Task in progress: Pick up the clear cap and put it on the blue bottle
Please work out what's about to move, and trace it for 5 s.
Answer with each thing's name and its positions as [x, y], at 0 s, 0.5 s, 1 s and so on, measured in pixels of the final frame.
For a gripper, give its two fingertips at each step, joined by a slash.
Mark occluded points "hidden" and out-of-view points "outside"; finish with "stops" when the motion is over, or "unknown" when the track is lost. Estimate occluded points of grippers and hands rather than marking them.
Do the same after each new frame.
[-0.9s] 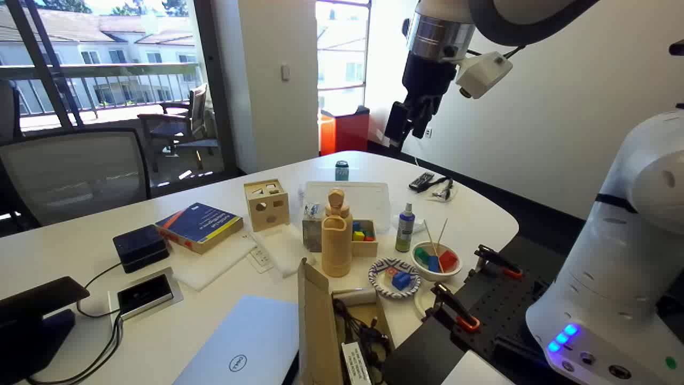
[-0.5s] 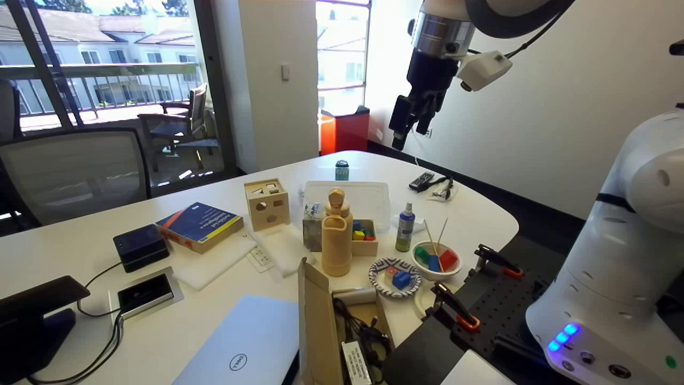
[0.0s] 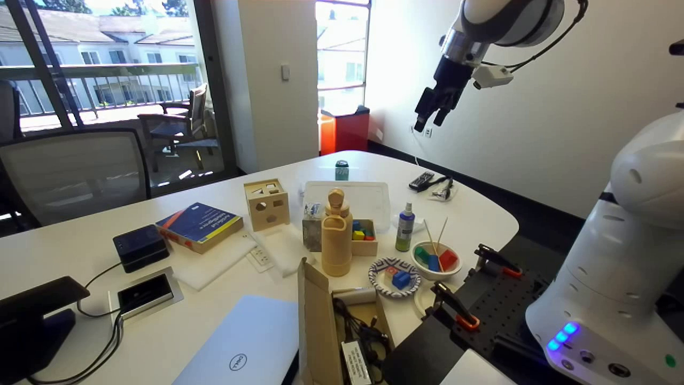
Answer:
gripper: [435, 125]/[418, 131] [445, 145]/[429, 146] [443, 180]/[427, 181] [449, 212]/[431, 213] [441, 215]/[423, 215] [434, 226]/[415, 226] [436, 233]/[416, 233] [434, 238]/[414, 238] [433, 241]/[413, 241] [426, 243]/[417, 243] [423, 242]/[418, 242]

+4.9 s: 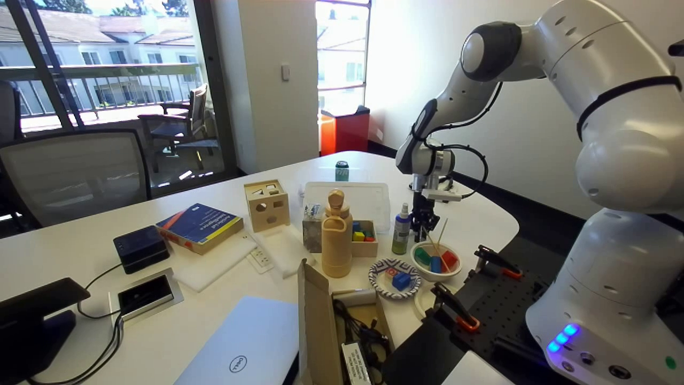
clear cap: [420, 236] [419, 230] [418, 218] [419, 204] [424, 186] [424, 187] [419, 193] [415, 195] [411, 197] [409, 198] [407, 200]
gripper: [423, 242]/[418, 242] [422, 233]/[417, 233] [425, 224]/[420, 225] [421, 203]/[416, 203] [428, 186]/[422, 186] [427, 188]/[422, 188] [422, 192]/[417, 192] [419, 198]/[414, 199] [414, 196]/[409, 197] [410, 198]/[405, 199] [408, 200]/[404, 201]

